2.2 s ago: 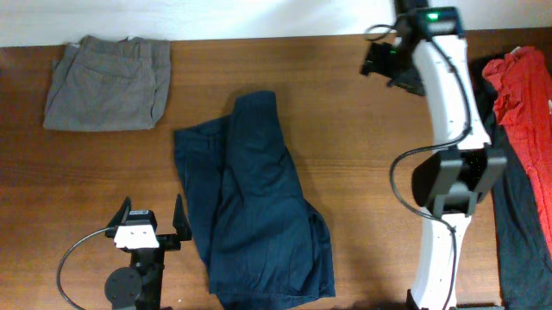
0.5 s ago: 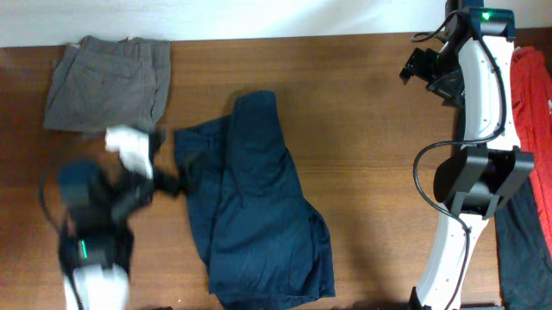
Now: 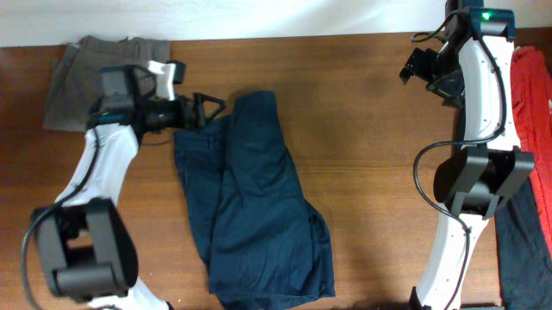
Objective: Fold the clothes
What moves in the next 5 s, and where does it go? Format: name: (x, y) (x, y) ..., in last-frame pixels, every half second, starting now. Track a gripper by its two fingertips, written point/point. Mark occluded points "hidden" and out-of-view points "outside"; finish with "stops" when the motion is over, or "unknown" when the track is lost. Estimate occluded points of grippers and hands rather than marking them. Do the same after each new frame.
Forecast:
navy blue shorts: (250, 211) (250, 211) (250, 211) (250, 211) (250, 211) (249, 211) (244, 210) (242, 211) stops
robot's left gripper: (202, 102)/(226, 103) (211, 123)/(238, 120) (216, 123)/(241, 121) (226, 123)/(246, 122) (239, 126)/(251, 125) (243, 127)/(243, 127) (223, 124)/(223, 124) (207, 132)/(207, 132) (189, 141)/(189, 141) (168, 148)/(192, 144) (154, 143)/(199, 134)

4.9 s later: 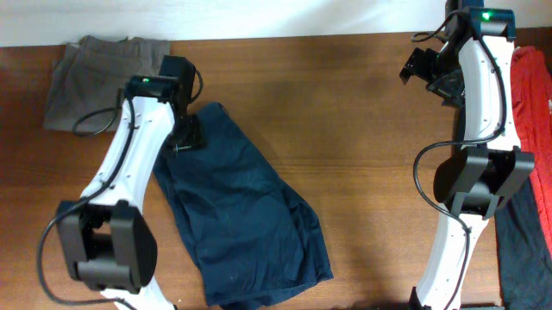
robot's left gripper: (158, 150)/(195, 144) (145, 166)/(194, 154) (166, 204)/(210, 192) (185, 227)/(225, 216) (204, 237)/(237, 226) (221, 237)/(228, 235) (226, 233)/(239, 228) (200, 243)/(238, 232) (179, 227)/(222, 219) (172, 222)/(215, 215) (172, 212)/(215, 206)
robot's right gripper: (405, 82)/(441, 102) (405, 82)/(441, 102) (405, 82)/(441, 102) (405, 82)/(441, 102) (405, 82)/(441, 102) (405, 82)/(441, 102) (405, 82)/(441, 102) (405, 81)/(441, 102) (399, 96)/(435, 116) (370, 103)/(417, 116) (311, 219)/(354, 218)

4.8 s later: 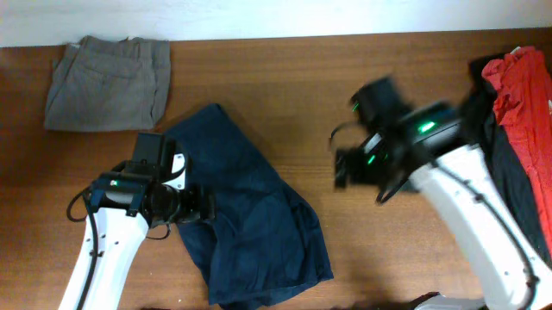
robot's left gripper: (172, 212)/(215, 206) (172, 213)/(215, 207) (172, 213)/(215, 207) (172, 213)/(215, 207) (172, 213)/(215, 207) (169, 213)/(213, 207) (169, 213)/(213, 207) (163, 209)/(203, 204) (217, 202)/(217, 202) (224, 214)/(224, 214) (203, 211)/(203, 211)
robot's right gripper: (338, 183)/(386, 186) (300, 266)/(335, 265) (293, 277)/(320, 274) (297, 279)/(319, 278) (305, 277)/(308, 277) (330, 271)/(330, 271) (342, 262)/(350, 261) (301, 233)/(308, 232) (310, 215)/(313, 215) (312, 219)/(315, 219) (310, 223)/(312, 224)

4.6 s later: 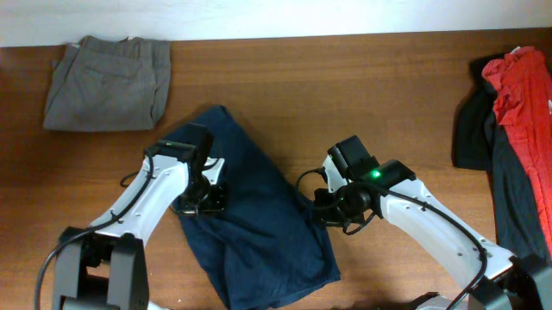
navy blue shorts: (247, 210) (247, 210) (247, 210) (247, 210) (247, 210) (247, 210) (247, 210) (252, 203) (273, 183) stops
robot's left gripper: (218, 213)/(218, 213) (202, 212)/(202, 212) (193, 212)/(193, 212) (193, 209)/(193, 209) (197, 205)/(197, 205) (197, 205)/(197, 205) (197, 205)/(197, 205) (197, 206)/(197, 206) (202, 193)/(202, 193) (211, 168)/(211, 168) (216, 151)/(216, 151)
robot's right gripper: (313, 220)/(315, 220) (305, 228)/(308, 228) (300, 247)/(300, 247) (315, 245)/(315, 245) (329, 223)/(329, 223) (314, 226)/(314, 226) (306, 254)/(306, 254) (310, 249)/(310, 249) (350, 175)/(350, 175) (366, 121)/(367, 122) (325, 204)/(325, 204)

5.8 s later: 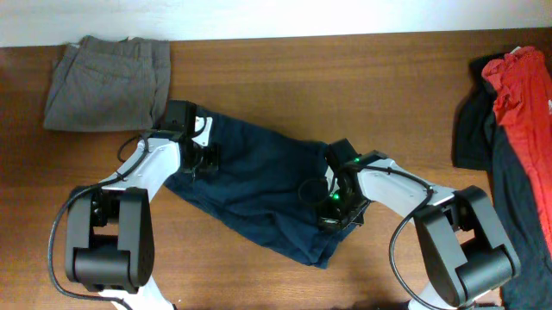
navy blue shorts: (266, 183) (263, 181) (263, 182) (263, 182) (263, 182) (263, 181) (273, 181) stops
robot's left gripper: (214, 162)/(214, 162) (206, 177)/(206, 177) (201, 182)/(201, 182) (191, 164)/(191, 164) (199, 176)/(199, 176) (203, 188)/(203, 188) (205, 201)/(205, 201) (212, 203)/(212, 203) (216, 186)/(216, 186) (225, 195)/(225, 195) (225, 199)/(225, 199)
robot's right gripper: (321, 229)/(321, 229) (344, 204)/(344, 204) (396, 185)/(396, 185) (354, 171)/(354, 172) (322, 225)/(322, 225) (333, 223)/(333, 223) (354, 198)/(354, 198) (394, 173)/(394, 173) (333, 178)/(333, 178) (296, 200)/(301, 200) (321, 225)/(322, 225)

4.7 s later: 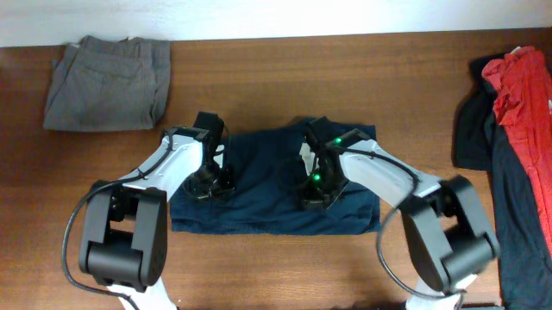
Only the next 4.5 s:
navy blue shorts: (279, 182) (275, 183) (263, 184) (263, 184) (262, 184) (261, 183) (259, 182) (257, 180) (256, 180) (250, 180)
robot's left gripper: (226, 198)/(226, 198) (217, 203)/(217, 203) (196, 201)/(196, 201) (214, 153)/(214, 153) (225, 150)/(225, 150) (205, 152)/(205, 152) (195, 144)/(195, 144) (210, 153)/(210, 153) (216, 182)/(216, 182) (190, 186)/(190, 186)
robot's right gripper: (300, 208)/(304, 208) (340, 225)/(341, 225) (368, 212)/(368, 212) (327, 144)/(332, 144) (303, 144)/(310, 144) (336, 142)/(340, 142) (360, 132)/(360, 132) (306, 127)/(309, 126) (298, 152)/(300, 152) (326, 153)/(326, 153)

